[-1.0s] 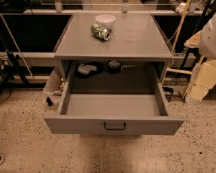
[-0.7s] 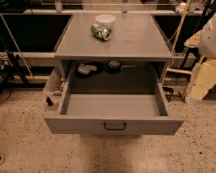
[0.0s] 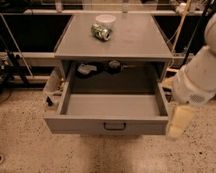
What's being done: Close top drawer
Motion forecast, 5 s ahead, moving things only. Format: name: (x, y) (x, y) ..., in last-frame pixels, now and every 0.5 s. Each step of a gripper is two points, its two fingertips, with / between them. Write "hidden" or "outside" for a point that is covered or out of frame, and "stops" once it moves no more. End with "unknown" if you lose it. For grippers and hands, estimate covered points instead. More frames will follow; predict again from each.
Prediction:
gray drawer with black handle: (114, 101) (114, 101) (114, 101) (114, 101) (115, 97) (114, 85) (113, 80) (113, 79) (114, 78) (113, 75) (113, 72)
robot gripper with yellow fingers: (162, 84)/(171, 139) (149, 118)/(152, 164) (139, 150)/(139, 172) (140, 136)/(138, 172) (144, 124)/(141, 164) (142, 104)/(137, 140) (141, 98)/(136, 133) (139, 96)/(134, 131) (136, 90)/(131, 122) (136, 87)/(130, 118) (133, 79)/(128, 108)

